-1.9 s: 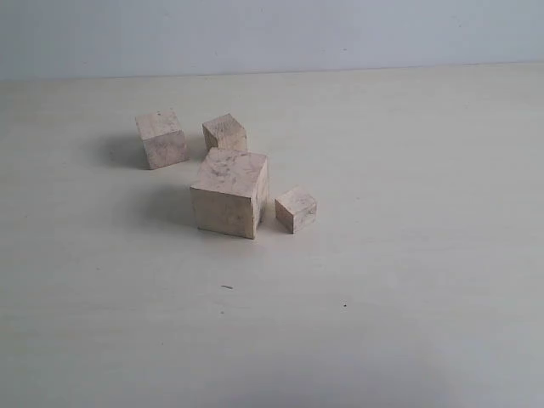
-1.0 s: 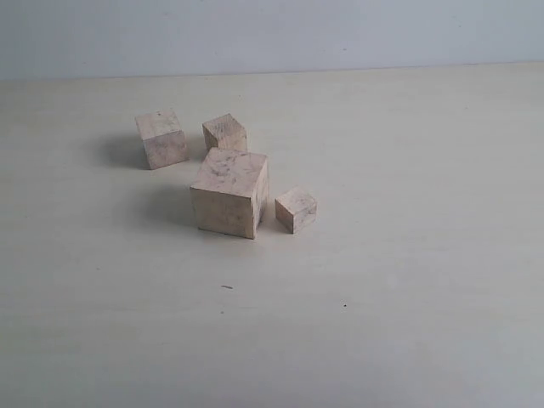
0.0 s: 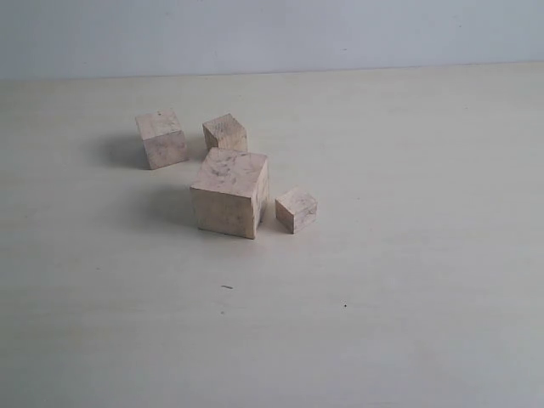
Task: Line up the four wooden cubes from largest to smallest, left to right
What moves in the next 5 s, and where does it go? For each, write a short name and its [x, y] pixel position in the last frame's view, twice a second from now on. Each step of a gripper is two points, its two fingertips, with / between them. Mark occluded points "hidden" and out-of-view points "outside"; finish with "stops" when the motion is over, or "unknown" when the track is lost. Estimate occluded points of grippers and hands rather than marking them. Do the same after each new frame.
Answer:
largest wooden cube: [230, 192] [230, 192] [230, 192] [230, 192] [230, 192] [230, 192] [230, 192] [230, 191] [205, 161] [181, 160] [174, 195]
robot's right gripper: outside [401, 6]/[401, 6] [298, 63]/[298, 63] [281, 65]/[281, 65] [214, 97]/[219, 89] [209, 188]/[229, 127] [211, 189]/[237, 132] [216, 209]/[239, 163] [202, 179]/[223, 135] [167, 179]/[177, 129] [165, 216]/[173, 163]

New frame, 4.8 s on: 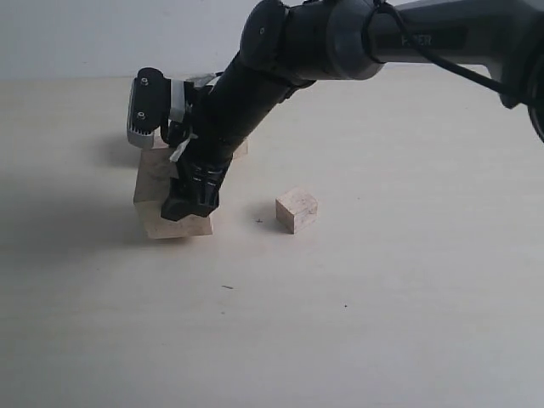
largest wooden cube: [173, 192] [176, 200] [177, 205] stops
second-largest wooden cube: [162, 139] [162, 139] [162, 139] [162, 139] [162, 139] [162, 139] [162, 139] [164, 129] [169, 81] [224, 57] [248, 130]
robot's right gripper: [166, 215]/[172, 162] [165, 215]/[173, 163] [168, 224]/[176, 173] [160, 224]/[173, 160] [115, 115]/[169, 67] [104, 67]/[171, 47] [132, 125]/[190, 103] [144, 130]/[184, 118] [135, 95]/[177, 75] [208, 20]/outside [264, 181]/[261, 146]

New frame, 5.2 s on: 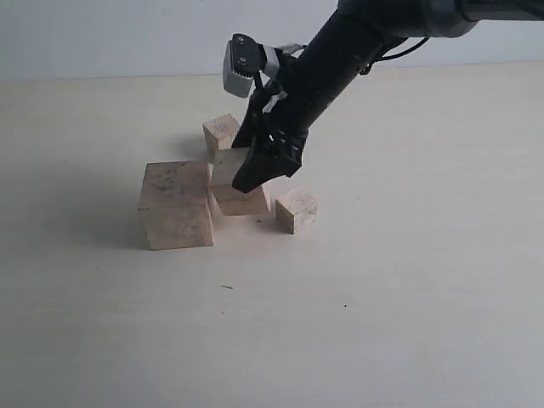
second-largest wooden cube: [241, 181] [237, 196] [234, 212] [231, 212] stops
robot's right gripper: [237, 188]/[237, 154] [241, 224]/[233, 190] [236, 224]/[229, 190] [236, 220]/[232, 187] [234, 219]/[231, 186] [231, 217]/[230, 185] [229, 219]/[230, 182] [224, 177]/[235, 139] [294, 169]/[294, 169] [274, 215]/[274, 215] [287, 217]/[287, 217]

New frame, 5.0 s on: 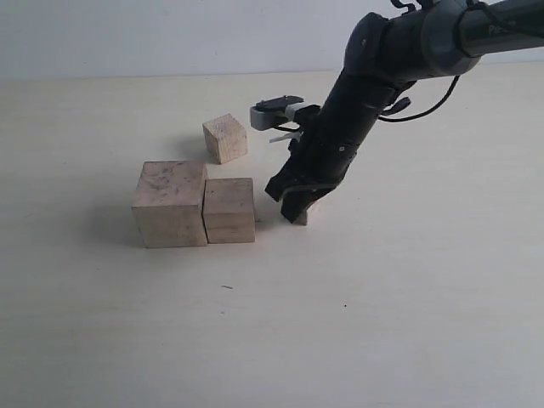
second-smallest wooden cube: [225, 139] [225, 139] [225, 139] [225, 139] [225, 139] [216, 141] stops
smallest wooden cube: [303, 204] [326, 171] stops
robot's right gripper: [287, 217]/[287, 217] [310, 174]/[311, 174] [274, 111]/[284, 108] [187, 94]/[225, 77] [195, 134]/[245, 111] [208, 143]/[246, 131] [229, 67]/[230, 67] [207, 102]/[207, 102] [202, 92]/[202, 92] [183, 114]/[236, 107] [191, 121]/[246, 122]

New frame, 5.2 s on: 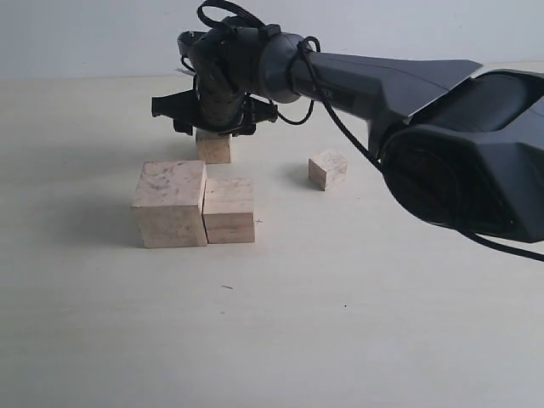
second-smallest wooden cube: [213, 141] [214, 138] [208, 112] [216, 86] [294, 135] [318, 166] [301, 200] [289, 203] [283, 205] [278, 207] [278, 207]
robot's right gripper: [193, 128]/[236, 131] [192, 137]/[235, 137] [178, 79]/[219, 69] [166, 75]/[209, 53] [326, 159]/[338, 121] [311, 181]/[317, 143] [294, 219]/[292, 180] [283, 218]/[284, 182] [281, 224]/[282, 187] [270, 221]/[277, 173] [277, 214]/[283, 169]

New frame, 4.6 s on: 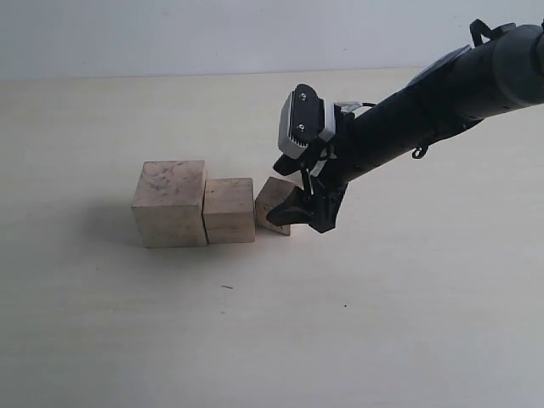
robot's right gripper: [270, 220]/[277, 173] [277, 214]/[283, 170] [282, 220]/[289, 178] [282, 225]/[289, 191] [291, 235]/[288, 197] [283, 231]/[279, 193] [280, 231]/[278, 194] [276, 222]/[279, 178] [309, 193]/[325, 173] [327, 149]/[329, 148] [311, 175]/[349, 157]

